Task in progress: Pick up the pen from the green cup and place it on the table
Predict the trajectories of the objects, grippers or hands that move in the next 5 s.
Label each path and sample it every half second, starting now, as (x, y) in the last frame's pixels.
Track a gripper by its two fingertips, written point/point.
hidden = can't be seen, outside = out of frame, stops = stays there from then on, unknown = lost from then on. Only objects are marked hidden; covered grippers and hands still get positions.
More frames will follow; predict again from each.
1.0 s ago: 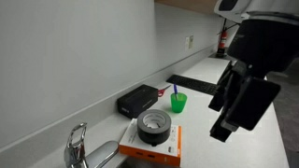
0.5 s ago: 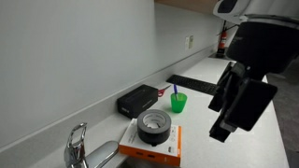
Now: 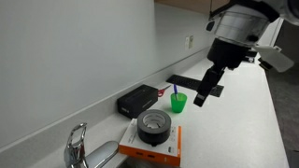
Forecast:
gray pen with blue cap: (177, 97) (177, 97) (177, 97) (177, 97) (177, 97) (177, 97) (177, 97) (177, 97) (180, 94) (189, 89) (215, 112)
gripper: (206, 93)/(198, 104) (199, 87)/(187, 93) (198, 87)/(186, 93) (195, 86)/(181, 90) (194, 83)/(180, 87) (188, 84)/(173, 88) (181, 88)/(169, 91) (176, 88)/(172, 88) (177, 82)/(175, 83) (184, 72)/(182, 73) (204, 97)/(202, 98)

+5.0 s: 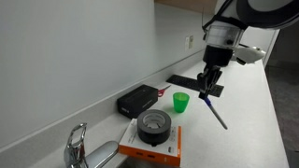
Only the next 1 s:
gray pen with blue cap: (215, 112) (217, 129) (210, 131)
gripper: (204, 97)/(202, 98) (204, 115)/(202, 116) (200, 115)/(196, 118)

